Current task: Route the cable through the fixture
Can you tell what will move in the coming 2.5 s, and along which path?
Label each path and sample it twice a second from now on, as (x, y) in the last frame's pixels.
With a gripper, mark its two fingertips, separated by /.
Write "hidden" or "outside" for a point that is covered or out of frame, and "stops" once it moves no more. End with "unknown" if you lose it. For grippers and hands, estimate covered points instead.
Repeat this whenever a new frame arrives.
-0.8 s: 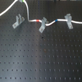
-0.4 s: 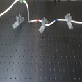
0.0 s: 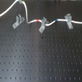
white cable with colored bands: (34, 21) (35, 20) (36, 20) (37, 20) (38, 20) (39, 20)
robot gripper: (20, 3)/(22, 3) (18, 9)/(19, 8) (16, 12)/(18, 11) (16, 13)/(17, 12) (15, 14)/(17, 14) (15, 15)/(17, 14)

